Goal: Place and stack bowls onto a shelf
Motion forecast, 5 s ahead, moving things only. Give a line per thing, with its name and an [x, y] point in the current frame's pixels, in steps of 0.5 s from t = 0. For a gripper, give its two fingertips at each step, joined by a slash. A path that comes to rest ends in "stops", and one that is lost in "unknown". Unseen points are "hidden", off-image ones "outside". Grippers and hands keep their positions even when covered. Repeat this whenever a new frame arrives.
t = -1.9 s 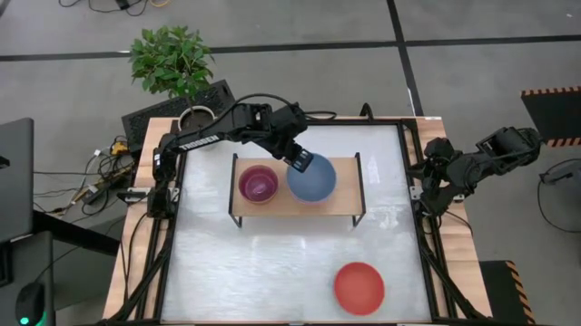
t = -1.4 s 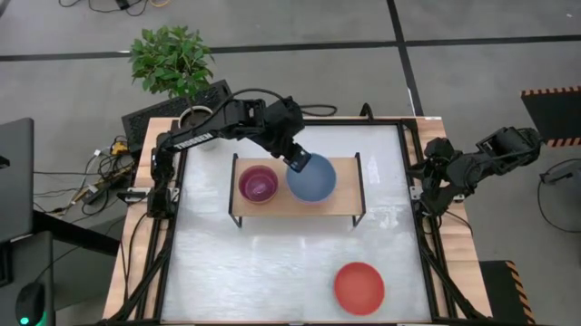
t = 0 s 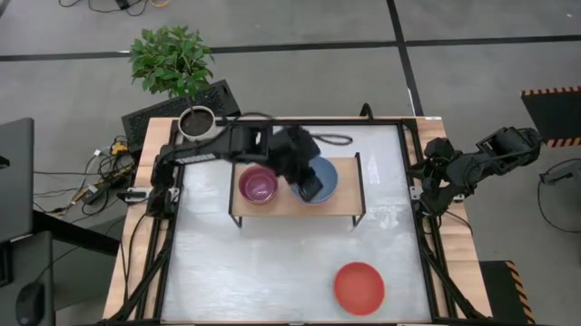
red bowl: [359, 288] [359, 288] [359, 288] [359, 288] [352, 297] [352, 291] [324, 280] [324, 277] [324, 273] [330, 269] [337, 265]
robot's left gripper: [319, 183]/[319, 183] [338, 238]/[338, 238] [340, 272]/[344, 280] [339, 268]/[345, 277] [342, 274]/[342, 275] [339, 269]/[339, 269] [311, 259]/[311, 259] [305, 254]/[307, 255] [309, 251]/[309, 251] [316, 254]/[316, 254] [322, 254]/[322, 254]

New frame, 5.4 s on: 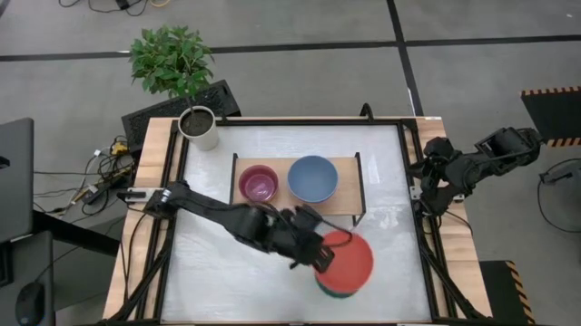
red bowl: [343, 262] [327, 210] [314, 170] [315, 172] [315, 176] stops
robot's left gripper: [325, 239]/[325, 239] [305, 168]/[305, 168] [293, 154]/[293, 154] [298, 158]/[298, 158] [296, 159]/[298, 160] [292, 159]/[298, 163] [296, 156]/[296, 156] [296, 165]/[296, 165] [329, 171]/[329, 171] [341, 176]/[341, 176] [337, 182]/[337, 182]

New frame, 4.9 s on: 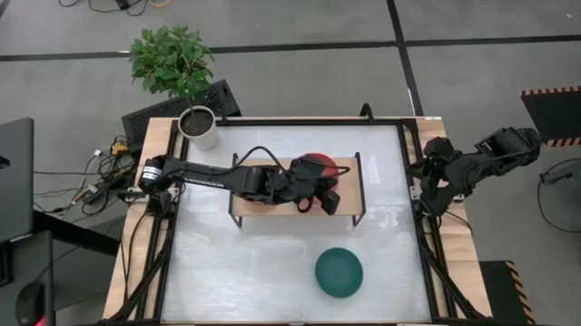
green bowl: [339, 273] [339, 273] [339, 273] [339, 273] [339, 273] [341, 273] [337, 273] [340, 287] [334, 252] [313, 171] [312, 168]
robot's left gripper: [338, 180]/[338, 180] [339, 186]/[339, 186] [343, 233]/[343, 233] [325, 259]/[326, 261] [319, 267]/[324, 276] [315, 259]/[322, 268] [317, 263]/[321, 267] [328, 274]/[328, 274] [317, 239]/[317, 239] [294, 156]/[294, 156] [295, 155]/[295, 155]

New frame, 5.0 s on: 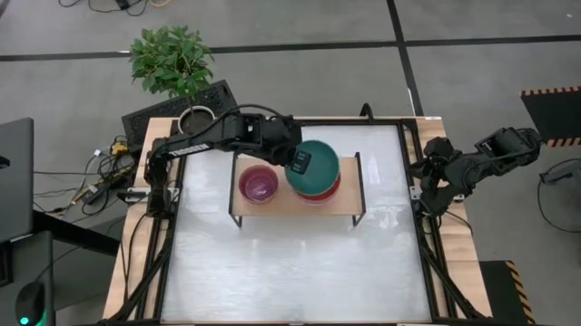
green bowl: [312, 168] [311, 173] [311, 178] stops
robot's left gripper: [294, 156]/[294, 156] [294, 163]/[294, 163] [295, 163]/[298, 166] [298, 157]/[304, 162] [298, 137]/[304, 142] [321, 148]/[321, 149] [326, 164]/[326, 164] [322, 151]/[322, 151] [298, 137]/[298, 137] [217, 117]/[217, 117] [198, 145]/[198, 145]
robot's right gripper: [405, 173]/[408, 168] [405, 172]/[408, 167] [405, 172]/[408, 167] [401, 169]/[404, 164] [381, 168]/[382, 161] [367, 180]/[369, 172] [373, 176]/[374, 168] [386, 164]/[387, 156] [399, 157]/[399, 149] [443, 127]/[441, 121] [423, 134]/[423, 129]

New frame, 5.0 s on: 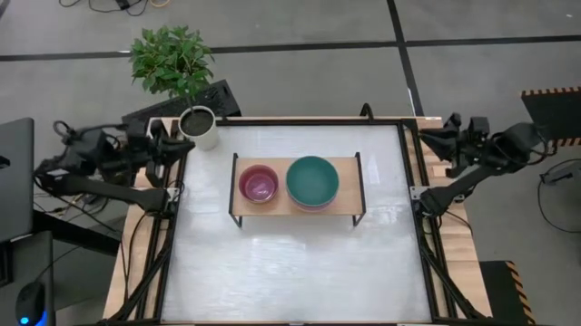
robot's left gripper: [198, 144]/[198, 144] [204, 163]/[204, 163] [219, 178]/[219, 178] [218, 180]/[218, 180] [216, 184]/[216, 184] [217, 185]/[217, 185] [219, 186]/[219, 186] [223, 195]/[223, 195] [224, 193]/[224, 193] [224, 193]/[224, 193] [225, 206]/[225, 206]
robot's right gripper: [423, 135]/[422, 129] [424, 147]/[421, 142] [404, 165]/[401, 160] [392, 178]/[390, 172] [403, 176]/[400, 169] [402, 163]/[400, 156] [387, 168]/[386, 162] [376, 170]/[376, 165] [371, 170]/[371, 165] stops

